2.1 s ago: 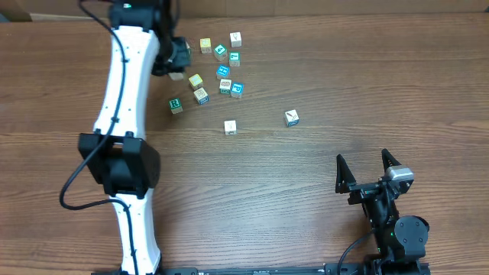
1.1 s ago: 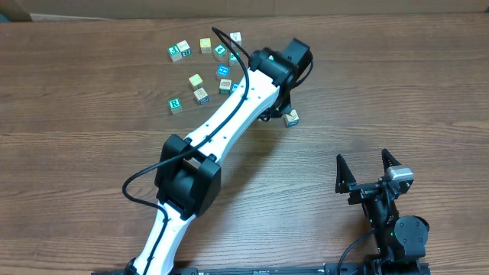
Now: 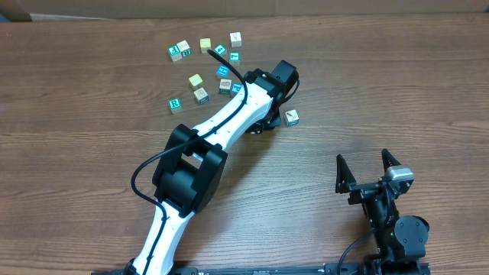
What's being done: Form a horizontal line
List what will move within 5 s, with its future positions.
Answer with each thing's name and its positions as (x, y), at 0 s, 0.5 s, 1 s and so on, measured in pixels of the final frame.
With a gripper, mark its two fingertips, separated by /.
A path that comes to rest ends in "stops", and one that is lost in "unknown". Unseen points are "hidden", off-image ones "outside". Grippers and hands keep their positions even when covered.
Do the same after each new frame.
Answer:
robot's left gripper: (250, 124)/(259, 123) (252, 90)/(269, 88) (258, 101)/(258, 101) (267, 129)/(267, 129) (265, 125)/(265, 125) (261, 125)/(261, 125) (257, 125)/(257, 125) (253, 126)/(253, 126) (250, 125)/(250, 125) stops

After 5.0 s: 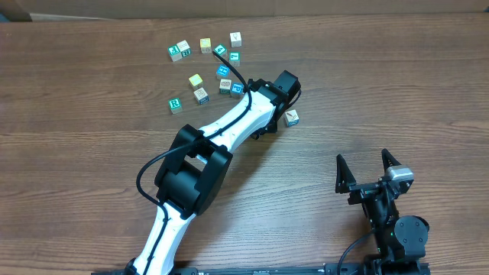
robot's left gripper: (248, 125)/(248, 125) (258, 95)/(259, 95) (144, 68)/(157, 64) (97, 104)/(127, 82) stops
robot's right gripper: (341, 156)/(381, 150) (341, 156)/(381, 150) (341, 156)/(381, 150) (341, 156)/(381, 149) (347, 159)/(388, 143) (367, 68)/(417, 62) (328, 47)/(366, 52) (295, 87)/(323, 85) (281, 117)/(307, 113) (283, 120)/(303, 117) (285, 119)/(301, 116)

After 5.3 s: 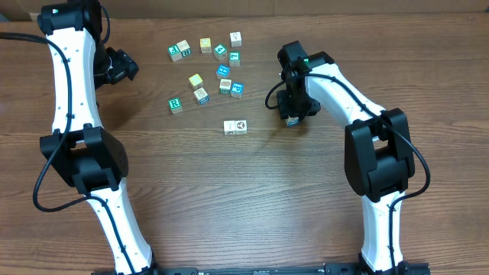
wooden block with blue side: (291, 118) (282, 123) (272, 128) (268, 128) (264, 127) stops
robot's right gripper: (285, 116)/(300, 113) (291, 120)/(298, 119) (271, 127)/(277, 126) (258, 124)/(265, 124) (255, 124)/(268, 124) (254, 123)/(268, 122) (254, 123)/(269, 122) (254, 124)/(270, 123) (258, 125)/(268, 125) stops

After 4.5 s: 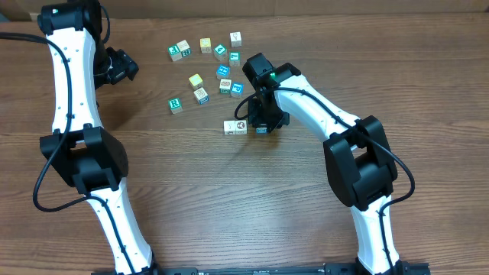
robot's right gripper: (259, 125)/(267, 125) (258, 126)/(268, 126) (257, 126)/(269, 126) (258, 125)/(269, 124) (257, 123)/(267, 123) (256, 123)/(264, 123) (248, 119)/(264, 120) (262, 110)/(277, 112) (271, 123)/(274, 123) (264, 125)/(267, 125) (263, 125)/(266, 126)

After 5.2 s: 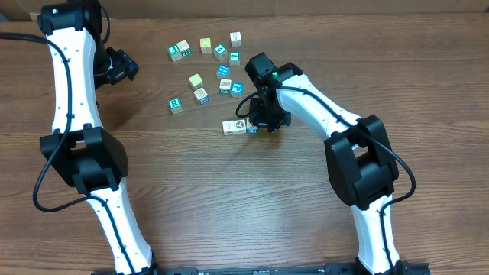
robot's right gripper: (262, 125)/(266, 126) (262, 127)/(265, 127) (261, 128)/(264, 128) (263, 129)/(268, 129) (290, 118)/(294, 118) (293, 64)/(293, 64) (251, 86)/(251, 86) (254, 96)/(254, 96) (254, 102)/(254, 102) stops

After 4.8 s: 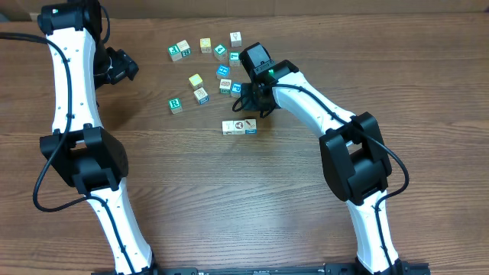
robot's right gripper: (254, 104)/(254, 104) (254, 108)/(254, 108) (255, 111)/(255, 111) (256, 113)/(256, 113) stops

